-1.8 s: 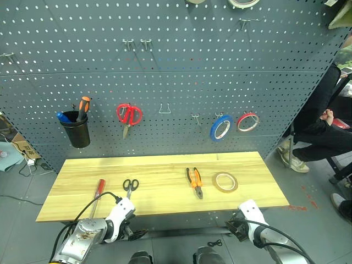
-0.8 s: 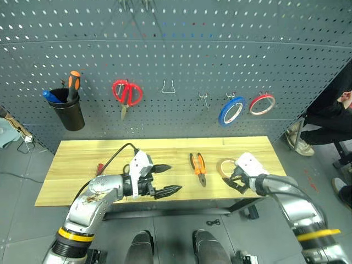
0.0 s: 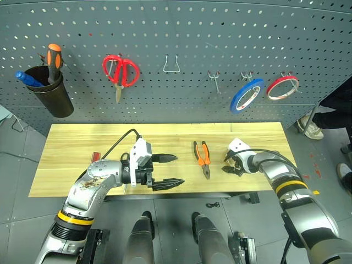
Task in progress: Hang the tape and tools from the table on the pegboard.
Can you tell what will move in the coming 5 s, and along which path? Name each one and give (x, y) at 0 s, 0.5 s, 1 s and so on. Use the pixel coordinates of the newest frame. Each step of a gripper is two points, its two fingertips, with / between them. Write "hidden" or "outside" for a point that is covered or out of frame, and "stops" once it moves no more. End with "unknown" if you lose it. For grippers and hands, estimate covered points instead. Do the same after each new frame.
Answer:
yellow tape roll: (238, 158) (234, 133) (229, 108) (225, 92) (220, 91) (220, 92) (223, 93) (223, 92) (225, 93) (229, 96) (232, 96)
orange-handled pliers: (203, 159) (205, 159) (206, 159) (208, 160) (207, 159) (207, 159) (207, 159) (206, 158) (201, 89) (194, 3) (195, 24)
black-handled scissors: (128, 167) (130, 166) (131, 165) (133, 164) (132, 164) (132, 163) (133, 163) (132, 163) (134, 162) (137, 161) (138, 161)
red-handled screwdriver: (93, 171) (95, 170) (96, 170) (98, 169) (97, 168) (97, 167) (97, 167) (97, 167) (99, 165) (102, 163) (103, 162)
left gripper: (185, 180)/(178, 158) (176, 151)/(169, 135) (168, 122)/(159, 112) (164, 105)/(154, 100) (162, 149)/(153, 136) (159, 180)/(149, 162) (158, 183)/(148, 164) (157, 181)/(148, 162) (146, 133)/(136, 123) (133, 75)/(122, 74) (136, 89)/(124, 87)
right gripper: (222, 168)/(225, 160) (218, 146)/(222, 139) (214, 124)/(219, 118) (211, 114)/(220, 105) (204, 144)/(215, 131) (201, 160)/(211, 149) (199, 161)/(209, 151) (200, 159)/(207, 153) (189, 88)/(201, 86) (175, 0)/(194, 0) (180, 31)/(206, 25)

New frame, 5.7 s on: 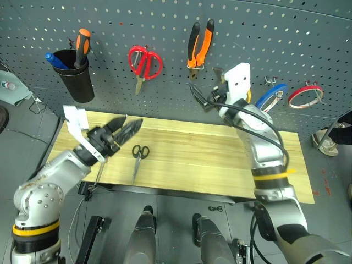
yellow tape roll: (235, 95) (228, 92) (225, 90) (224, 88) (224, 88) (224, 89) (224, 91) (223, 92) (221, 91) (226, 87) (231, 82)
orange-handled pliers: (199, 50) (192, 48) (189, 47) (184, 45) (183, 45) (185, 48) (186, 51) (185, 51) (183, 51) (187, 43) (191, 35)
black-handled scissors: (139, 160) (136, 161) (135, 160) (138, 155) (138, 132) (135, 104) (134, 81) (131, 74) (130, 74) (130, 67) (130, 61)
red-handled screwdriver: (103, 161) (101, 162) (100, 162) (98, 162) (97, 162) hidden hidden hidden (98, 164) (101, 158) (105, 152)
left gripper: (142, 119)/(127, 116) (141, 168)/(117, 167) (142, 168)/(123, 165) (138, 163)/(130, 161) (135, 143)/(132, 142) (133, 118)/(129, 117) (131, 99)/(128, 98) (144, 106)/(106, 102) (114, 151)/(80, 148) (114, 147)/(91, 145) (113, 144)/(101, 141)
right gripper: (189, 83)/(214, 68) (180, 158)/(189, 135) (178, 163)/(185, 139) (178, 161)/(187, 137) (180, 140)/(192, 114) (178, 114)/(193, 84) (178, 92)/(195, 59) (178, 95)/(195, 63) (155, 157)/(164, 133) (158, 149)/(168, 125) (160, 141)/(172, 117)

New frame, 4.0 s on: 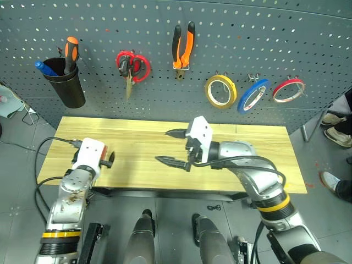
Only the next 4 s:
yellow tape roll: (221, 91) (226, 87) (231, 82) (235, 82) (236, 87) (237, 91) (234, 93) (231, 95) (227, 98)
orange-handled pliers: (183, 51) (187, 43) (191, 35) (197, 35) (201, 38) (206, 42) (201, 47) (197, 52) (193, 58)
black-handled scissors: (130, 74) (130, 67) (130, 61) (135, 59) (139, 62) (143, 64) (144, 68) (144, 73) (142, 78)
red-handled screwdriver: (98, 164) (101, 158) (105, 152) (105, 110) (82, 59) (59, 8) (67, 35) (74, 50) (78, 63)
left gripper: (114, 151)/(80, 148) (114, 147)/(91, 145) (113, 144)/(101, 141) (111, 103)/(105, 102) (87, 53)/(80, 52) (63, 3)/(56, 2) (102, 61)/(82, 56) (142, 126)/(122, 117) (177, 179)/(156, 168)
right gripper: (155, 157)/(164, 133) (158, 149)/(168, 125) (160, 141)/(172, 117) (162, 114)/(176, 89) (164, 78)/(181, 56) (165, 43)/(186, 24) (178, 89)/(197, 72) (195, 137)/(213, 123) (210, 179)/(227, 168)

